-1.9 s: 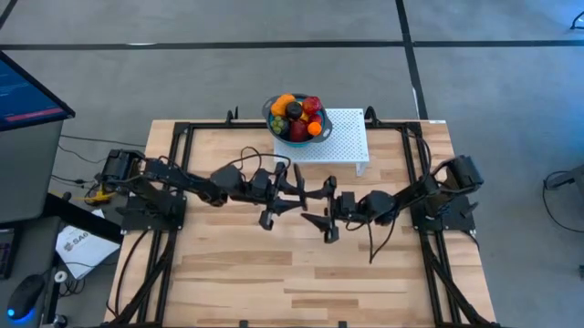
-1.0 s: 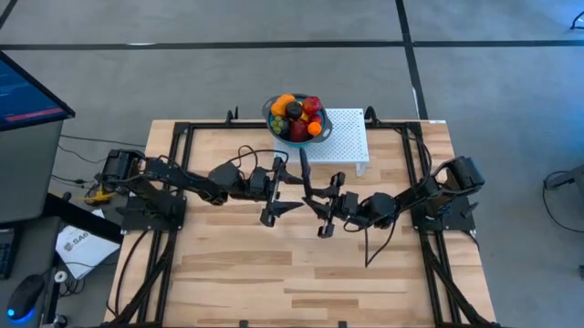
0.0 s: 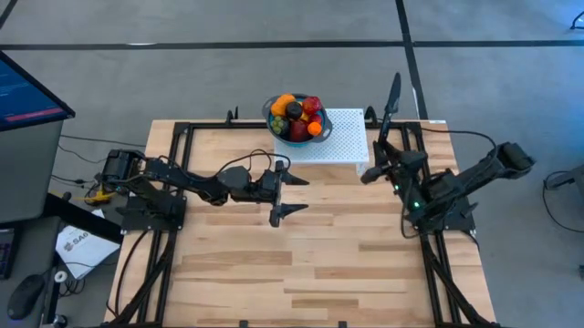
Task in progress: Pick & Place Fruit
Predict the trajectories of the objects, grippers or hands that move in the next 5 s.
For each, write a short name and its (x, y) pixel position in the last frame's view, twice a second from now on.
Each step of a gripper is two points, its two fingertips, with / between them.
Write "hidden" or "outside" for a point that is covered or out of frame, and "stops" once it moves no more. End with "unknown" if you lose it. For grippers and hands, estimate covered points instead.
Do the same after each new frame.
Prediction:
black knife: (391, 106) (379, 100) (354, 98) (352, 76) (355, 110) (346, 132) (344, 131) stops
robot's left gripper: (310, 184)/(309, 205) (310, 184)/(309, 205) (310, 184)/(309, 205) (310, 184)/(308, 205) (310, 184)/(309, 205) (310, 188)/(308, 209) (310, 188)/(308, 209) (310, 190)/(308, 211) (310, 190)/(308, 211) (309, 179)/(309, 198) (255, 163)/(255, 182)
robot's right gripper: (375, 142)/(380, 140) (364, 136)/(370, 135) (347, 136)/(354, 133) (356, 104)/(361, 101) (358, 134)/(363, 132) (348, 147)/(353, 146) (340, 147)/(345, 146) (339, 148)/(344, 147) (338, 150)/(350, 144) (356, 190)/(358, 180) (352, 198)/(353, 192)

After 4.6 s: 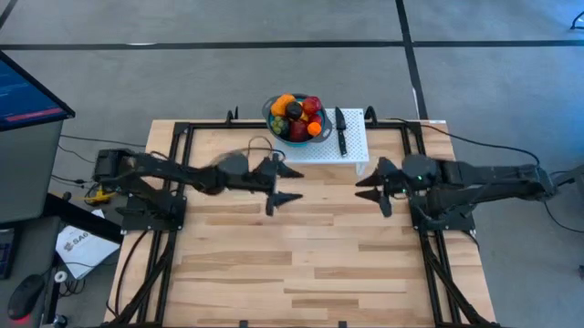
robot's left gripper: (306, 176)/(305, 194) (243, 166)/(242, 185) (225, 172)/(224, 190) (232, 184)/(230, 202) (231, 195)/(231, 195) stops
robot's right gripper: (355, 193)/(355, 184) (352, 198)/(352, 193) (350, 200)/(351, 195) (350, 201)/(350, 195) (350, 201)/(350, 195) (351, 201)/(351, 195) (372, 187)/(371, 182) (369, 193)/(368, 188) (367, 201)/(367, 200) stops

